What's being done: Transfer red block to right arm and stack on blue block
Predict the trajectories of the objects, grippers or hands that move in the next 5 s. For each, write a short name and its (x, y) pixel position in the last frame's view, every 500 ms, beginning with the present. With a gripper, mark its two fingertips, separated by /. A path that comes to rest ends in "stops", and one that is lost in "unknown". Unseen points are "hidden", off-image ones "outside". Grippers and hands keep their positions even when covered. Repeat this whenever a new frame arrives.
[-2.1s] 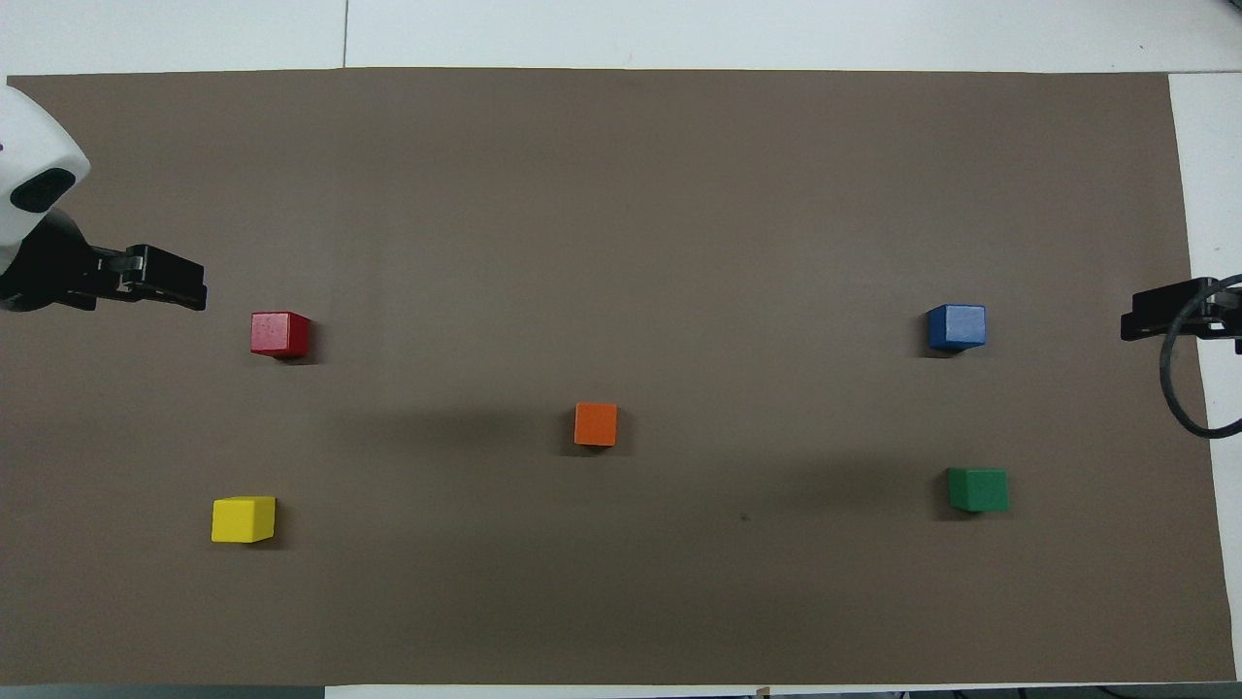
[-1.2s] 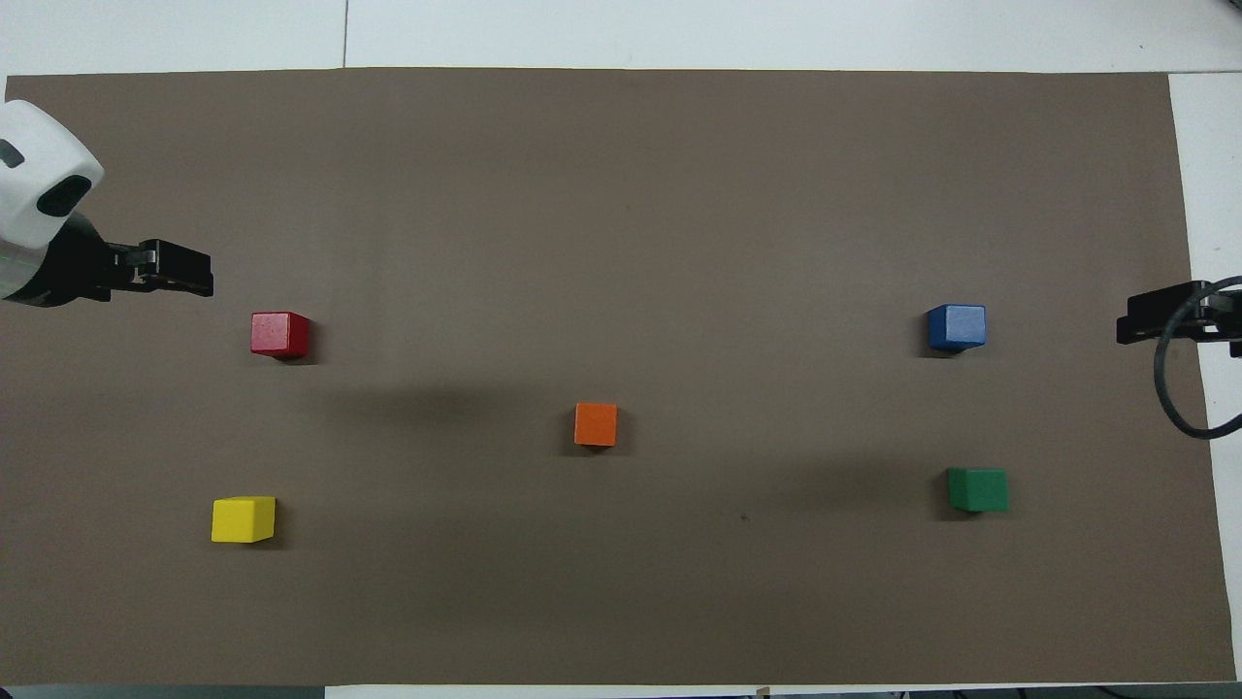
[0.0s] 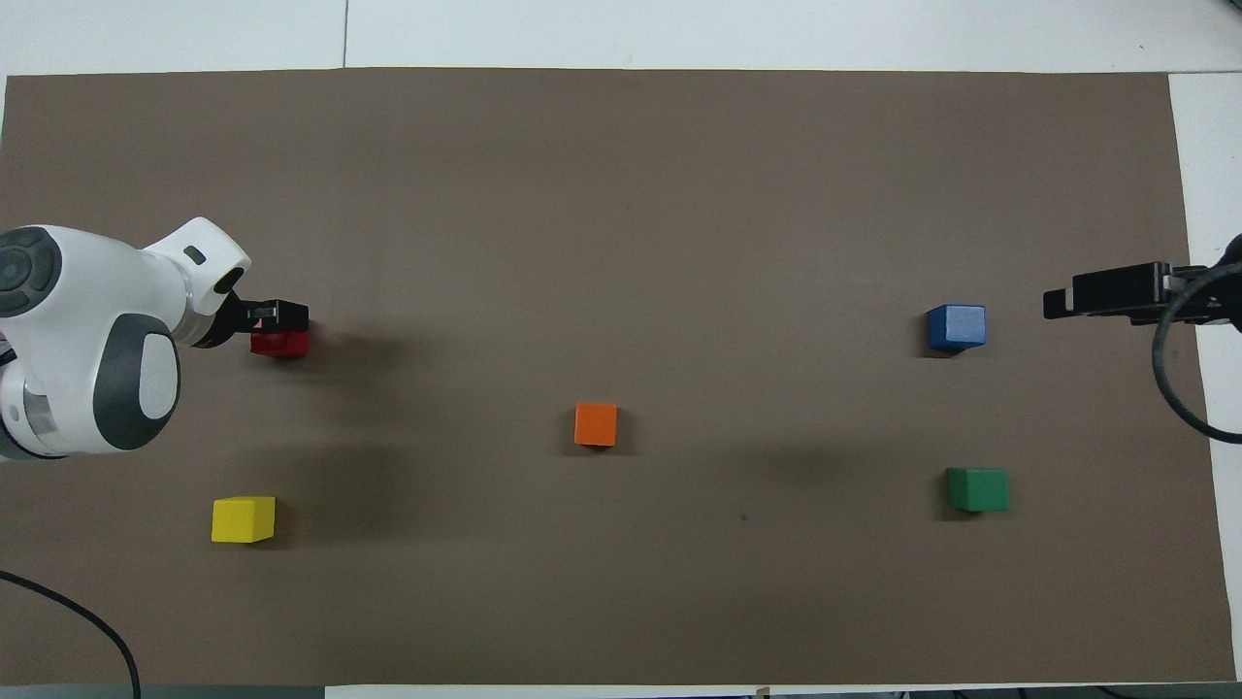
red block: (279, 334) (279, 334) (293, 319) (367, 297) (541, 303) (614, 283) (644, 291) (664, 323) (664, 326) (645, 328) (637, 329)
robot's left gripper: (296, 319)/(227, 324) (300, 328)/(256, 331) (310, 303)/(272, 324) (384, 262)/(364, 315) (545, 273)/(539, 335) (620, 249)/(629, 309) (647, 261)/(659, 319) (662, 292)/(673, 347) (662, 295)/(672, 350) (644, 298)/(654, 352) (640, 297)/(650, 352)
robot's right gripper: (1130, 312)/(1049, 305) (1002, 285)/(971, 280) (864, 253)/(868, 226) (741, 290)/(777, 247) (687, 305)/(730, 269) (626, 320)/(669, 289) (629, 324)/(670, 294) (618, 329)/(653, 301) (613, 325)/(634, 307) (595, 327)/(615, 308) (591, 326)/(610, 307)

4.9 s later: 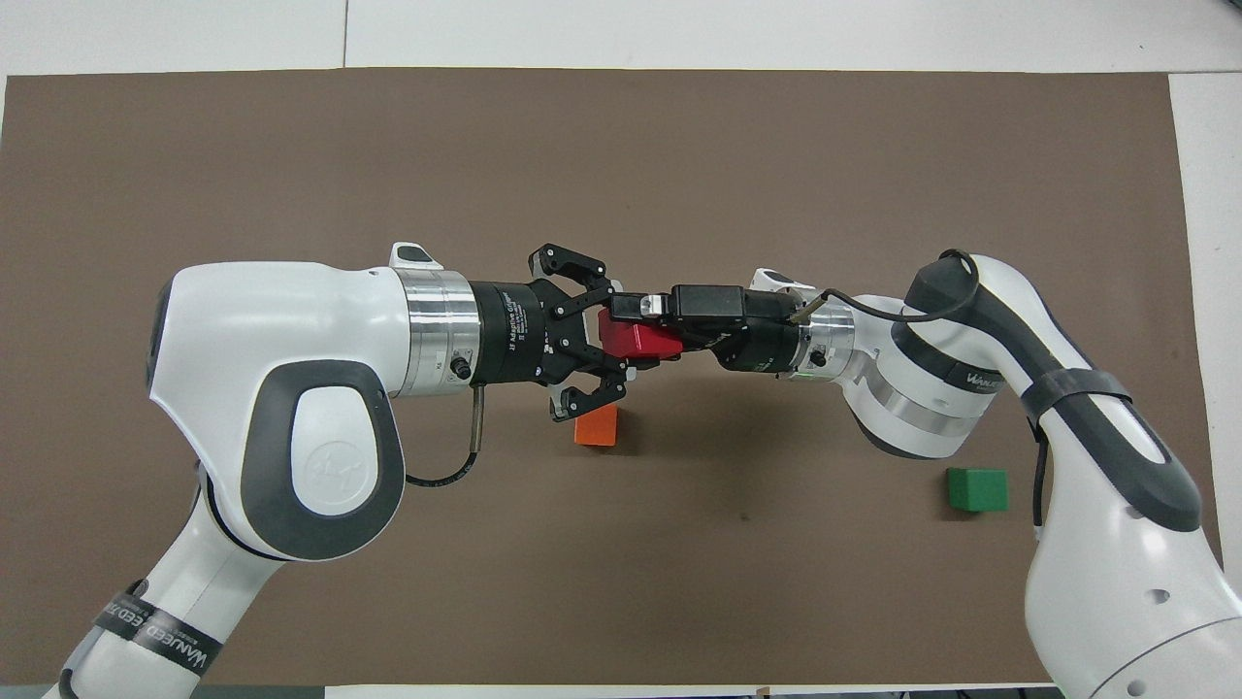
red block: (639, 328) (633, 330) (646, 315) (811, 287) (922, 282) (1006, 267) (1034, 260) hidden hidden hidden (983, 282)
robot's left gripper: (640, 297)/(650, 352) (617, 268)/(636, 369) (449, 229)/(472, 326) (348, 210)/(365, 307) (248, 209)/(238, 303) (216, 258)/(144, 316) (156, 287)/(48, 313) (185, 293)/(81, 314) (193, 289)/(89, 309) (208, 290)/(101, 307) (197, 303)/(89, 323)
robot's right gripper: (591, 326)/(610, 307) (585, 321)/(605, 302) (595, 307)/(613, 283) (760, 277)/(765, 245) (889, 287)/(874, 263) (990, 266)/(954, 251) (1033, 257)/(987, 249) (1011, 274)/(964, 271) (990, 283)/(943, 280) (988, 291)/(942, 288) (997, 273)/(952, 268)

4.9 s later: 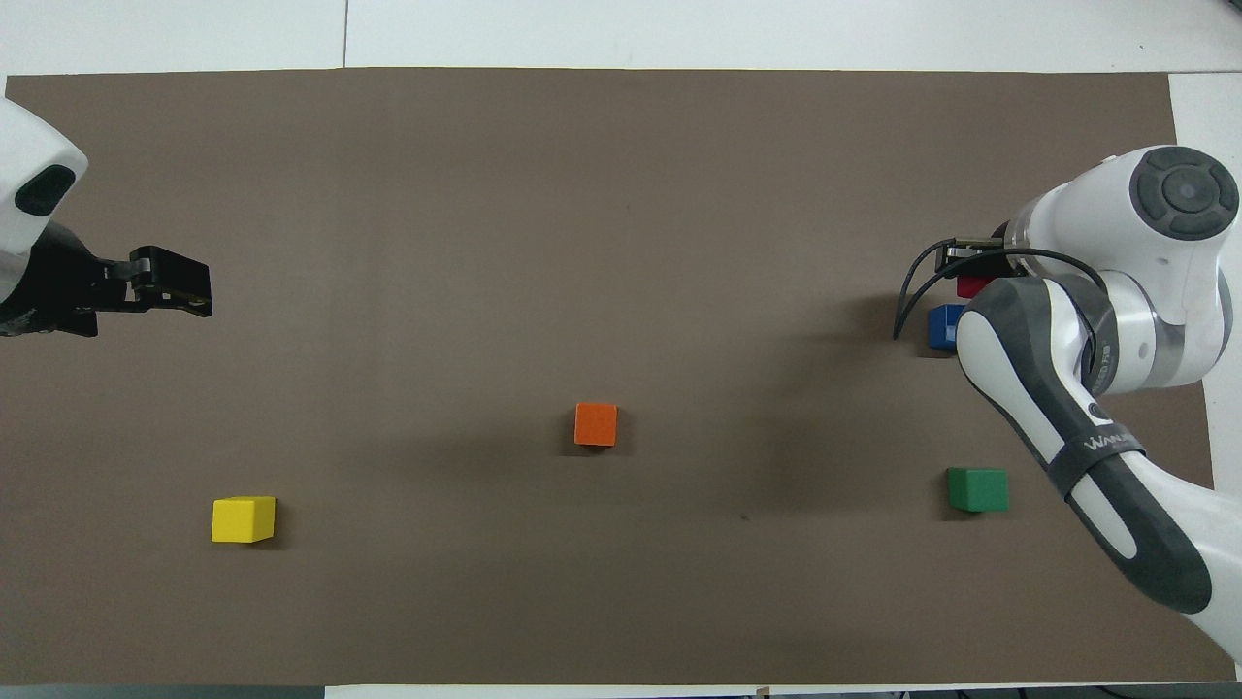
red block: (984, 278) (980, 292) (978, 311) (987, 316) (984, 315) (981, 312) (977, 308) (975, 313) stops
robot's right gripper: (998, 273)/(953, 268) (994, 283)/(949, 278) (990, 301)/(945, 296) (1000, 308)/(955, 302) (995, 306)/(950, 301) (993, 306)/(949, 300) (990, 295)/(946, 289) (987, 304)/(943, 297) stops

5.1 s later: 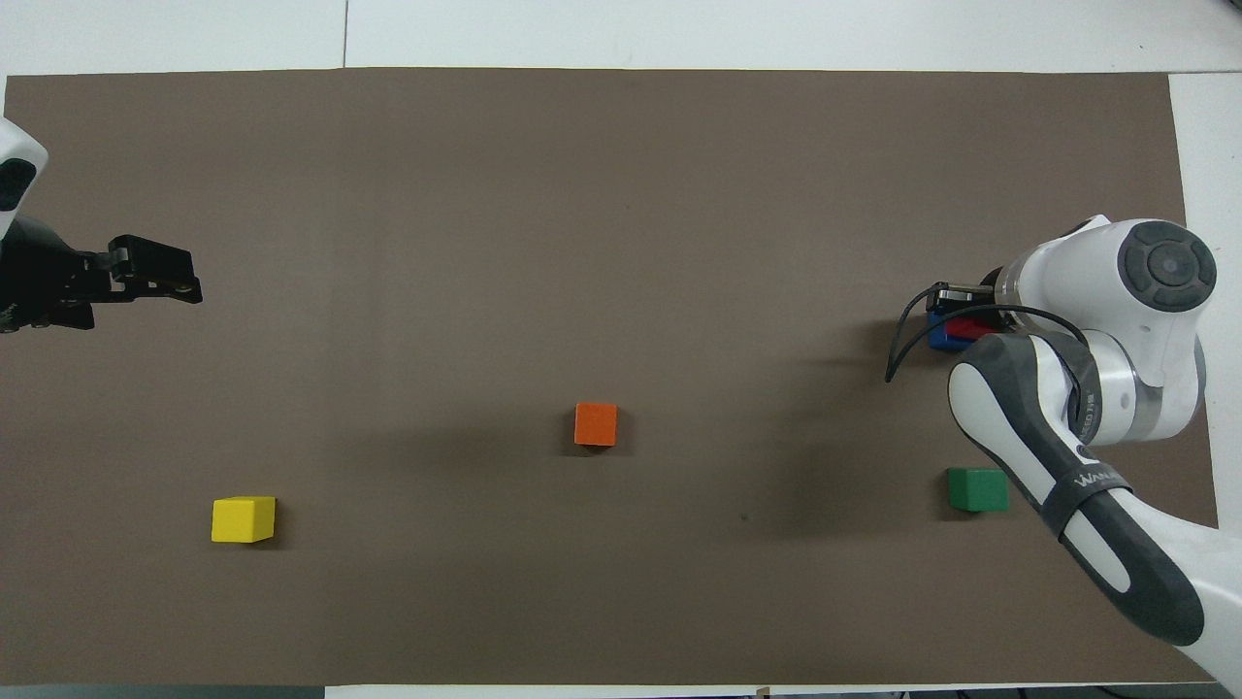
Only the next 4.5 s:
robot's right gripper: (984, 311)/(941, 305) (998, 311)/(933, 302) (1005, 306)/(933, 294) (1092, 282)/(1002, 263) (1190, 338)/(1083, 329) (1236, 334)/(1124, 323) outside/(1132, 307) outside/(1148, 308) stops

